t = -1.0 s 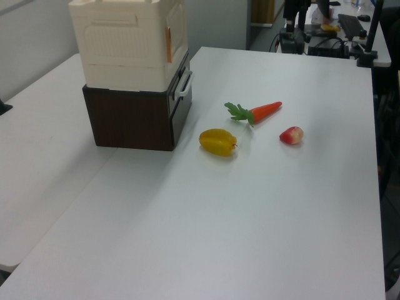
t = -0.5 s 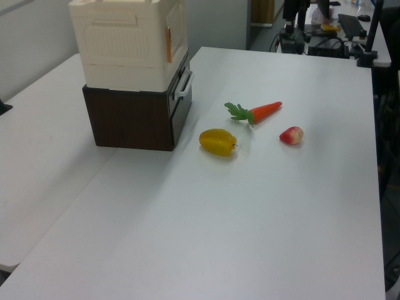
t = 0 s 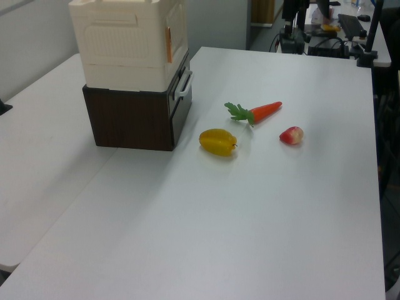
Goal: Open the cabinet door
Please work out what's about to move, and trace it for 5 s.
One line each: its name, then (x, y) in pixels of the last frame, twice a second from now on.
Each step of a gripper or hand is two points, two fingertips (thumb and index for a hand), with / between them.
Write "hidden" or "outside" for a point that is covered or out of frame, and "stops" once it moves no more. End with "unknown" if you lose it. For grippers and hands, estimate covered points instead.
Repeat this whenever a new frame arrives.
human hand: outside outside outside (395, 26)/(398, 30) (392, 22)/(397, 26) (390, 21)/(397, 25) stops
gripper: (300, 26)/(289, 34) (287, 28)/(276, 36) (257, 36)/(247, 43) (218, 43)/(206, 49) (199, 43)/(189, 49) (187, 36)/(178, 41) (182, 41)/(174, 45) (175, 43)/(172, 46) (171, 44)/(168, 46) (172, 49)/(166, 52) (170, 50)/(166, 52)

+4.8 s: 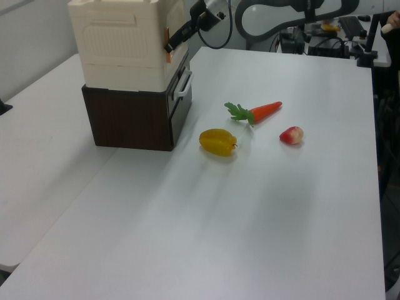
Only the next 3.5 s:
cream cabinet door with orange handle: (176, 32) (175, 32) (178, 32) (193, 31) (213, 26) (221, 19) (221, 15) (219, 13)
human hand: (388, 22)/(394, 28) (390, 25)/(396, 30) (395, 27)/(398, 32) outside outside outside outside outside
gripper: (172, 49)/(166, 52) (169, 50)/(167, 52) (172, 51)/(170, 52) (205, 48)/(202, 50) (264, 35)/(256, 42) (297, 26)/(289, 33) (295, 36)/(287, 46) (297, 36)/(289, 46)

